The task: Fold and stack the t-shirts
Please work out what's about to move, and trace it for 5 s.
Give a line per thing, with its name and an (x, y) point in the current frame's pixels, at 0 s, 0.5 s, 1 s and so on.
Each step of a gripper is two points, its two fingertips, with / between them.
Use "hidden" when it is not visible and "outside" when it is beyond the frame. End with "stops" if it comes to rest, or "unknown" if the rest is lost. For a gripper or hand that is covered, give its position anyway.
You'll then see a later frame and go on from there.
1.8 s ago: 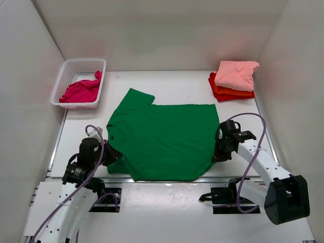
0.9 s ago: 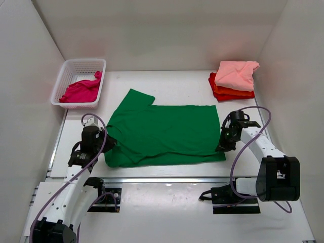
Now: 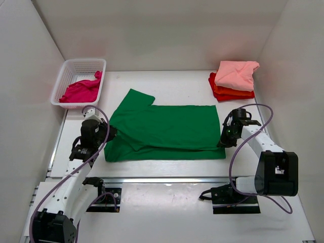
robot's left gripper: (115, 129)/(115, 129) (116, 128)/(116, 128) (108, 128)/(118, 123) (110, 109)/(120, 105) (116, 98)/(126, 94) (118, 89)/(128, 86) (127, 91)/(138, 89) (125, 94)/(136, 92) (121, 98)/(134, 97) (124, 98)/(135, 97) (127, 103)/(127, 103)
robot's right gripper: (218, 146)/(219, 146) (217, 141)/(218, 142) (220, 130)/(228, 135) (218, 133)/(219, 133) (219, 140)/(220, 140) (220, 125)/(223, 127) (216, 120)/(221, 122) (213, 110)/(220, 112) (212, 107)/(222, 110) (205, 106)/(219, 109) (210, 106)/(213, 107)

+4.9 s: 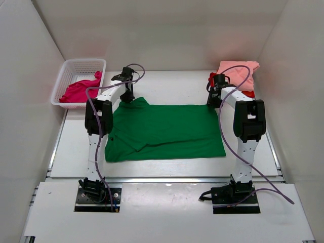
green t-shirt: (161, 131) (161, 131) (161, 131) (164, 136) (165, 140) (165, 141) (165, 142) (165, 143) (165, 143) (170, 136) (175, 130)
robot's left gripper: (127, 102)/(128, 102) (127, 104)/(127, 104) (123, 98)/(123, 98) (119, 117)/(119, 117) (117, 131)/(117, 131) (121, 142)/(121, 142) (121, 144)/(121, 144) (118, 148)/(123, 147) (120, 143)/(127, 141) (124, 153)/(132, 151) (141, 115)/(146, 115)
robot's right gripper: (209, 106)/(214, 107) (211, 106)/(212, 107) (212, 106)/(213, 107) (215, 113)/(216, 113) (216, 120)/(217, 121) (217, 127)/(218, 128) (218, 131)/(219, 132) (216, 133)/(226, 137) (216, 119)/(223, 121) (203, 132)/(211, 133) (194, 150)/(201, 151)

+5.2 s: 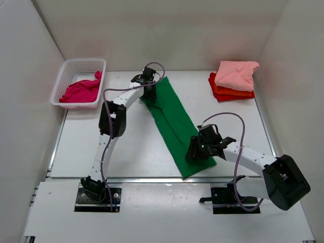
green t-shirt: (177, 127) (171, 129) (170, 129) (170, 129) (169, 130) (167, 131) (164, 125) (162, 117) stops
robot's left gripper: (149, 100)/(154, 100) (149, 90)/(157, 89) (143, 131)/(152, 131) (147, 173)/(157, 172) (163, 173)/(165, 173) (159, 184)/(159, 184) (149, 143)/(149, 143) (146, 126)/(146, 126) (142, 125)/(146, 123) (140, 111)/(145, 107) (134, 145)/(143, 142)
robot's right gripper: (186, 157)/(192, 158) (167, 164)/(175, 163) (190, 151)/(200, 151) (190, 171)/(198, 171) (190, 173)/(192, 173) (190, 182)/(191, 182) (185, 148)/(186, 148) (182, 122)/(183, 122) (178, 120)/(181, 120) (184, 105)/(191, 106) (182, 144)/(189, 143)

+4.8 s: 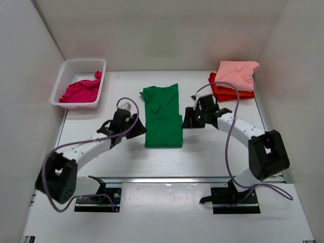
green t-shirt: (163, 117) (163, 117) (162, 117) (162, 118) (159, 125) (157, 122) (157, 121) (158, 119) (158, 116) (155, 111) (155, 111)
robot's left gripper: (138, 132)/(146, 130) (136, 146)/(144, 143) (142, 143)/(148, 140) (148, 143)/(148, 143) (142, 143)/(142, 143) (137, 134)/(137, 134) (138, 122)/(138, 122) (140, 110)/(140, 110) (140, 107)/(140, 107) (131, 104)/(135, 100) (128, 107)/(135, 102)
robot's right gripper: (183, 127)/(189, 127) (180, 144)/(186, 145) (177, 143)/(182, 144) (179, 142)/(180, 142) (180, 145)/(181, 145) (178, 130)/(179, 130) (178, 120)/(179, 120) (178, 109)/(179, 109) (175, 105)/(176, 105) (165, 100)/(174, 99) (170, 96)/(180, 95)

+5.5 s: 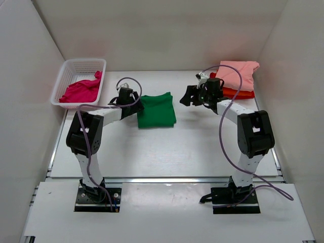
green t-shirt: (155, 111) (154, 111) (154, 112) (156, 112) (170, 104) (199, 80) (220, 70) (222, 61) (235, 60) (230, 71) (232, 69)
robot's left gripper: (132, 112)/(142, 107) (137, 113)/(140, 112) (137, 113)/(141, 112) (137, 113)/(142, 111) (125, 112)/(134, 108) (123, 114)/(132, 110) (126, 117)/(134, 114) (126, 119)/(135, 116) (128, 120)/(137, 117) (128, 121)/(137, 118) (130, 122)/(139, 120)
robot's right gripper: (180, 101)/(189, 100) (166, 104)/(179, 102) (160, 110)/(172, 108) (164, 113)/(165, 113) (177, 98)/(179, 98) (210, 72)/(212, 72) (226, 65)/(228, 65) (232, 44)/(234, 44) (241, 58)/(243, 58) (239, 67)/(240, 66) (243, 65)/(247, 65)

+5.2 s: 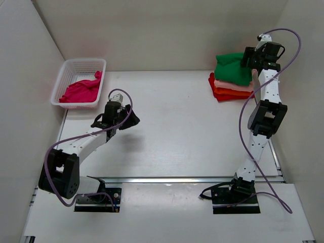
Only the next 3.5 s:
robot's left gripper: (131, 123)/(139, 120) (131, 123)/(139, 121) (130, 125)/(139, 122) (130, 126)/(139, 123) (130, 126)/(139, 123) (131, 124)/(139, 121) (130, 125)/(140, 121) (115, 120)/(130, 117)
robot's right gripper: (242, 62)/(253, 62) (233, 61)/(247, 59) (225, 57)/(241, 54) (237, 57)/(252, 56) (226, 56)/(227, 56) (241, 71)/(242, 71) (234, 64)/(241, 64) (233, 51)/(257, 52)

